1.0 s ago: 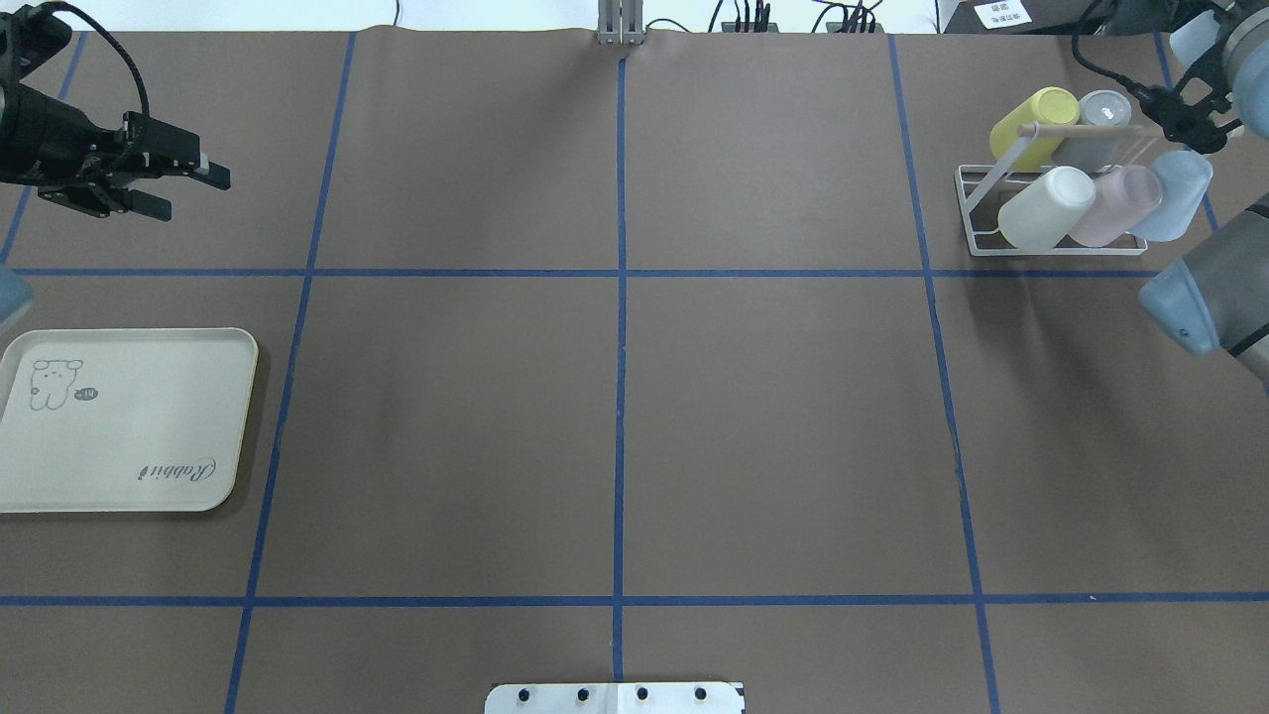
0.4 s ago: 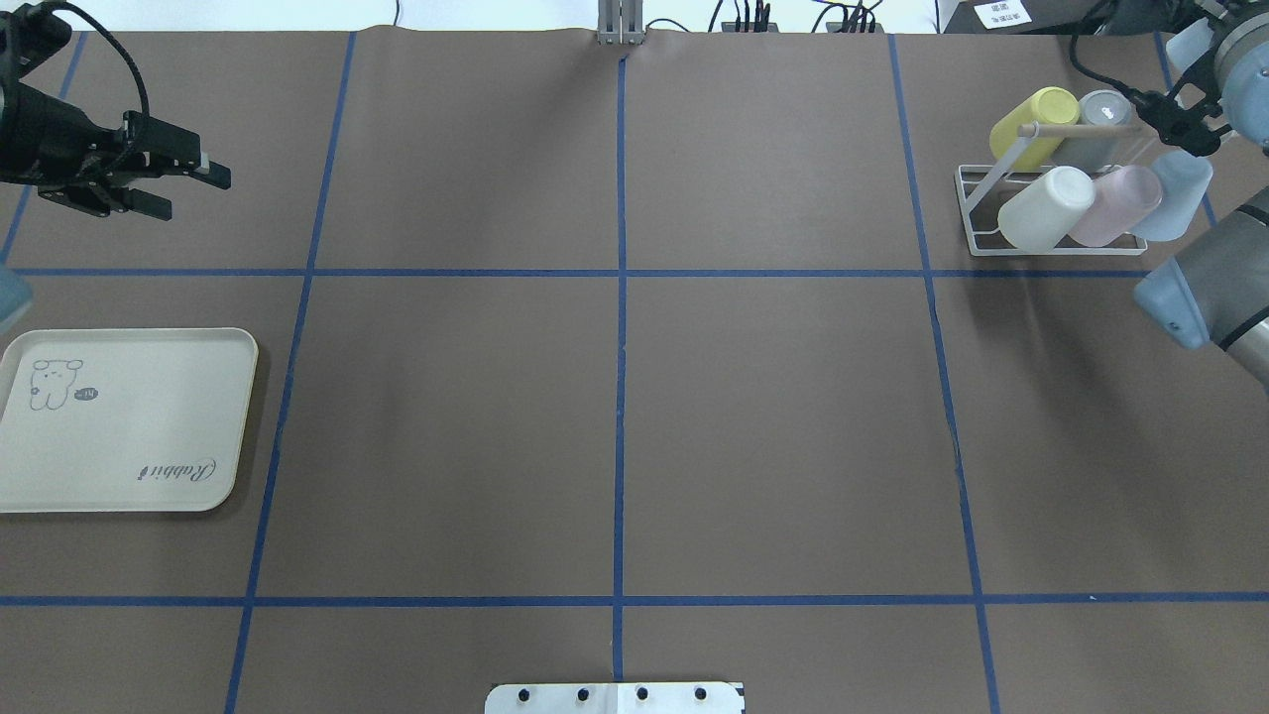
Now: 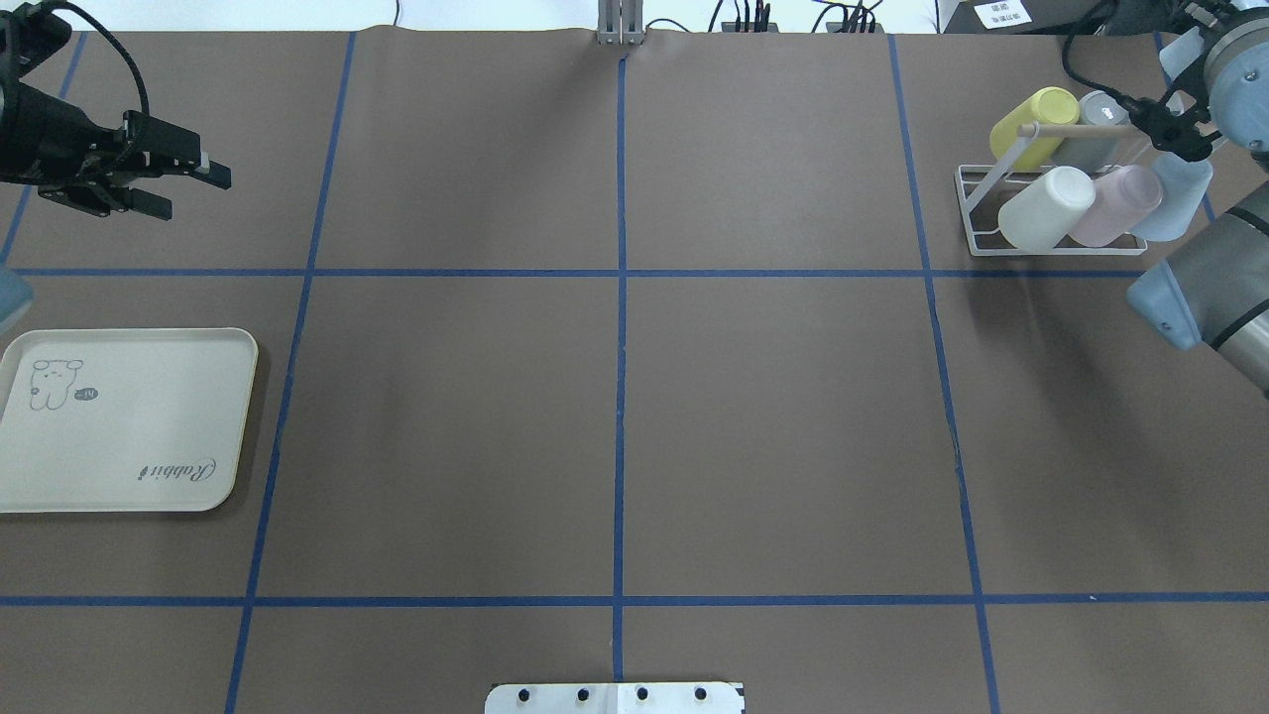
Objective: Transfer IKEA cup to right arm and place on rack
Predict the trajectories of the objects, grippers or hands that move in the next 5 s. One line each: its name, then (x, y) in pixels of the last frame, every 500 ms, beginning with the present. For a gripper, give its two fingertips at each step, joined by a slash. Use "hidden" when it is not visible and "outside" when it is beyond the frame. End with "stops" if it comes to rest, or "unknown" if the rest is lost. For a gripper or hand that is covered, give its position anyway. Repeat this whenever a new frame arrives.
light blue cup: (1188, 56) (1184, 65) (1177, 72) (1172, 81) (1161, 115) (1158, 127) stops
robot's left gripper: (173, 209)/(227, 181) (173, 210)/(227, 182) (173, 209)/(227, 182) (173, 209)/(227, 181) (173, 209)/(227, 181) (173, 208)/(228, 180) (169, 200)/(222, 172) (148, 187)/(202, 159) (29, 157)/(92, 149) outside outside
robot's right gripper: (1257, 41)/(1209, 9) (1256, 54)/(1206, 24) (1244, 60)/(1195, 30) (1247, 65)/(1196, 34) (1254, 71)/(1192, 33) (1239, 63)/(1174, 19) (1204, 69)/(1167, 3) (1189, 108)/(1208, 22) (1146, 124)/(1203, 57) (1144, 134)/(1210, 90) (1166, 155)/(1238, 119)

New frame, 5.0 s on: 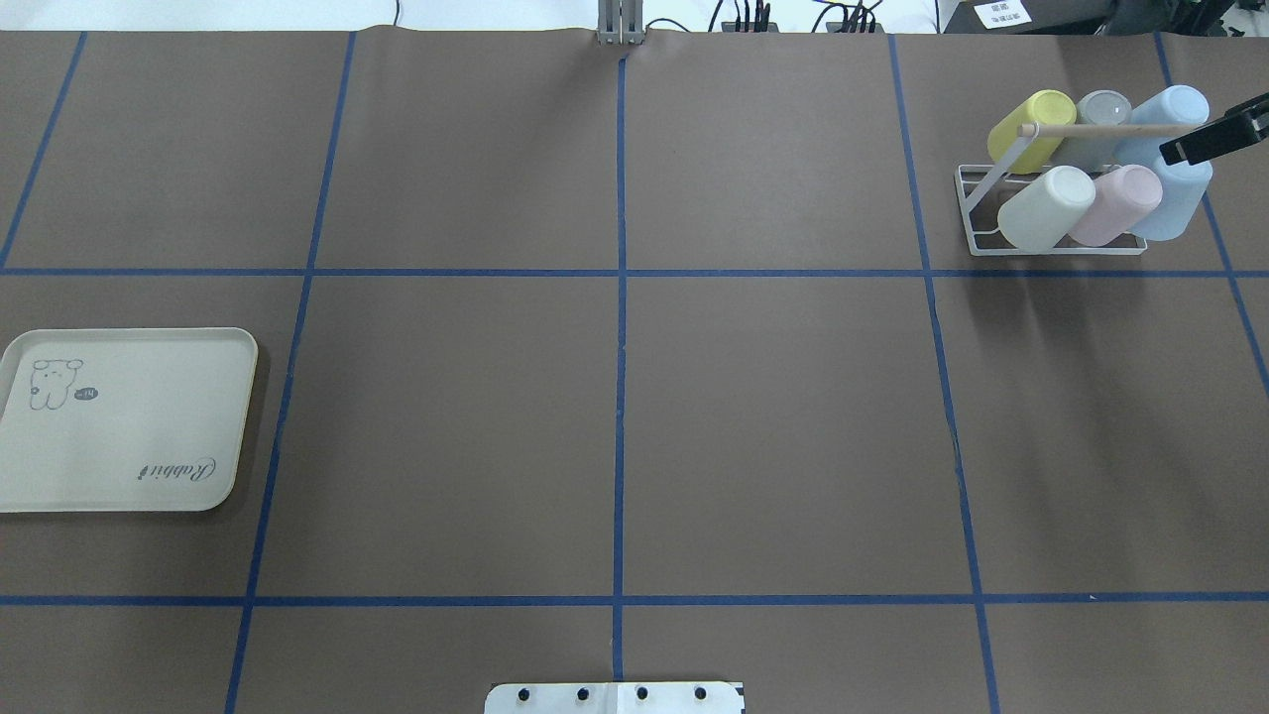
robot's right gripper: (1165, 154)/(1236, 118) (1208, 168)/outside outside outside outside outside outside outside outside outside outside

